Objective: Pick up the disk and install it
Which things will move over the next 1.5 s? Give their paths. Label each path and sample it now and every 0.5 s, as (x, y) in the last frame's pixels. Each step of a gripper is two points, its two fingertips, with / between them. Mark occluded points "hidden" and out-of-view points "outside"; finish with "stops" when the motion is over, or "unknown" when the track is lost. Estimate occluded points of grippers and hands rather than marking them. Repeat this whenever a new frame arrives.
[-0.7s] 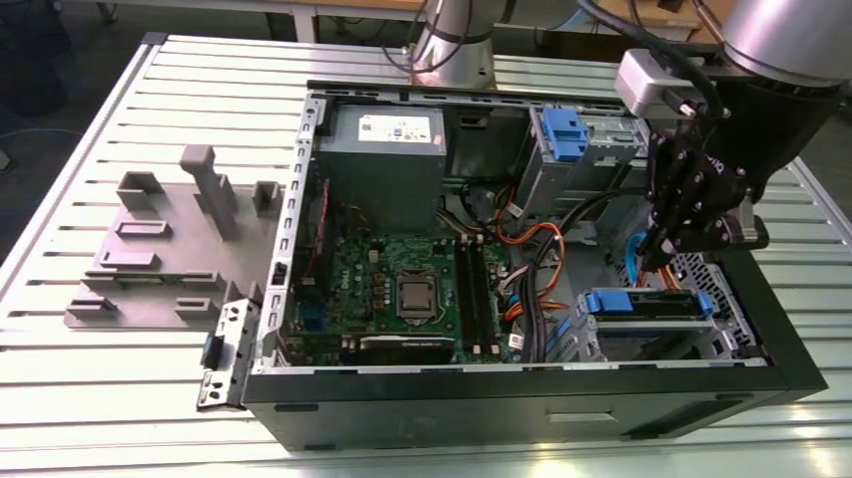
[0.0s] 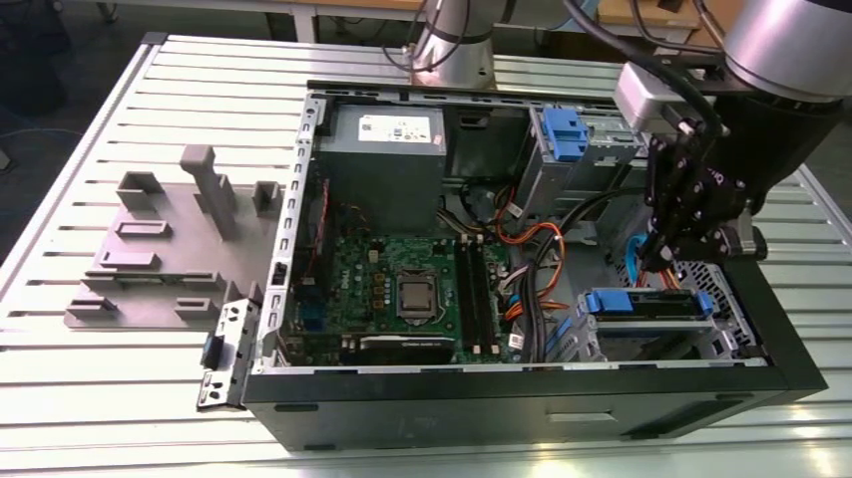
gripper: (651, 259)/(654, 264) (651, 264)/(653, 269) (651, 270)/(654, 276) (653, 277)/(655, 283)

